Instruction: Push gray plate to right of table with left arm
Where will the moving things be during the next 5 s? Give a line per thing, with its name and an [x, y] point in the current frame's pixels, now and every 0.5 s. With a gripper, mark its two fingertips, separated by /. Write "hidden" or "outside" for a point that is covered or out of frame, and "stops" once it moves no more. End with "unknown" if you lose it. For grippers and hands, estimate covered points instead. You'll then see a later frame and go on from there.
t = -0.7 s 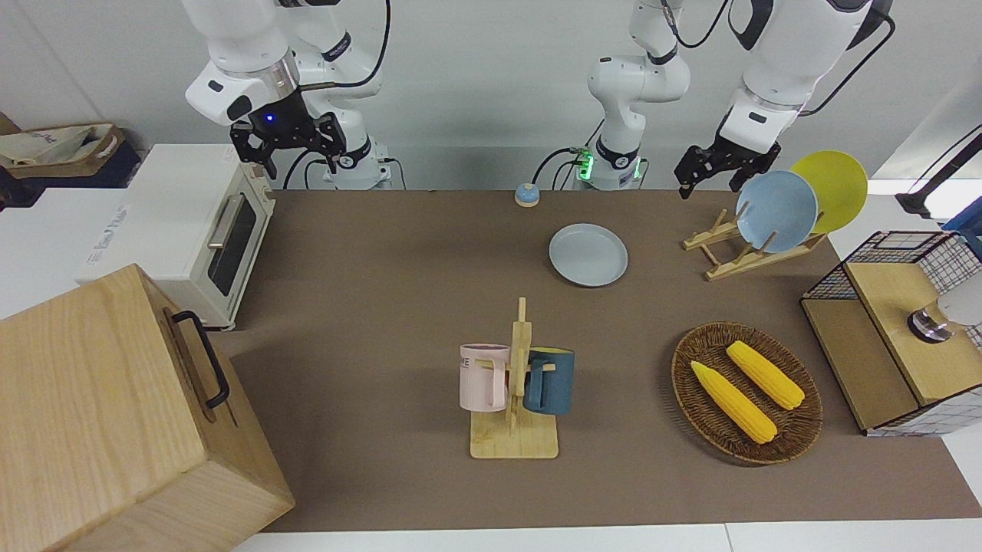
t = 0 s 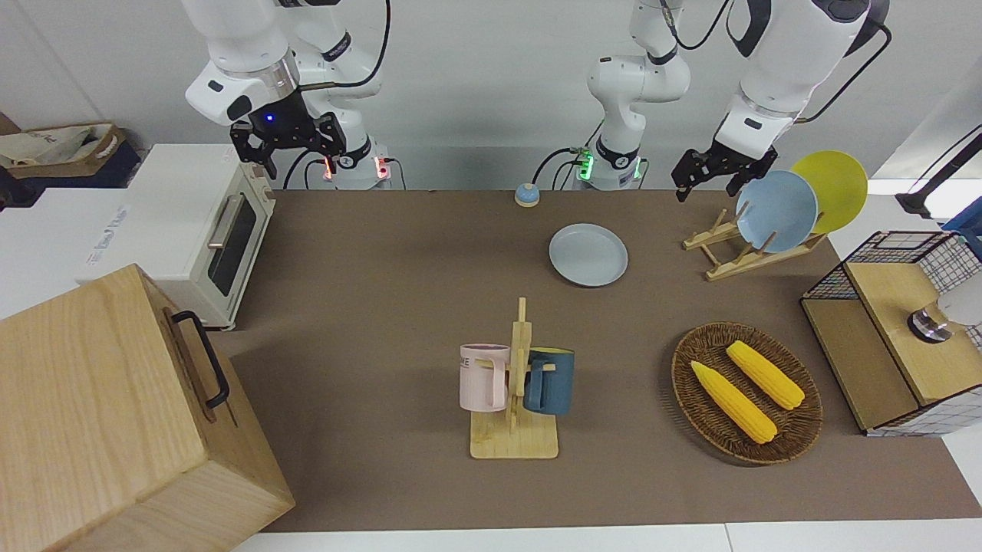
gray plate: [588, 255] [588, 255] [588, 255] [588, 255] [588, 255] [588, 255] [588, 255] [588, 255] [587, 255] [572, 261] [535, 266]
robot's left gripper: [682, 198]/[728, 193] [677, 201]/[723, 196] [662, 217]/[704, 211] [645, 230]/[683, 225] [627, 234]/[661, 229] [613, 239]/[645, 235] [613, 253]/[635, 250] [622, 252]/[623, 252] [622, 253]/[623, 252] [604, 256]/[605, 256] [570, 261]/[571, 261]

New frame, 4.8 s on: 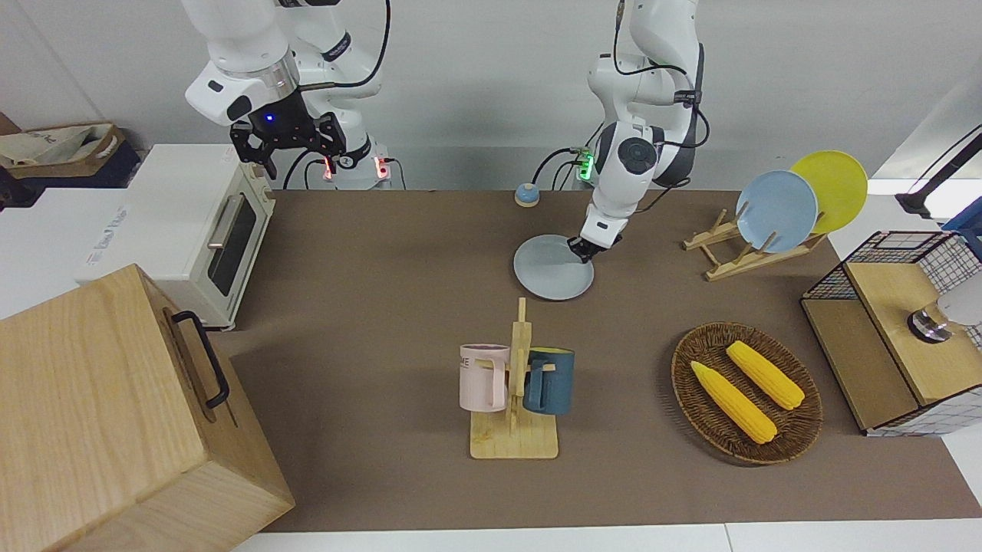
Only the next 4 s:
gray plate: [554, 267] [507, 264] [459, 262] [413, 255] [398, 253] stops
robot's left gripper: [586, 260]/[587, 259] [538, 260]/[539, 260] [489, 253]/[490, 253] [444, 242]/[445, 241] [426, 239]/[427, 238] [420, 247]/[443, 236] [421, 235]/[454, 218] [459, 209]/[498, 196] [524, 180]/[568, 168]

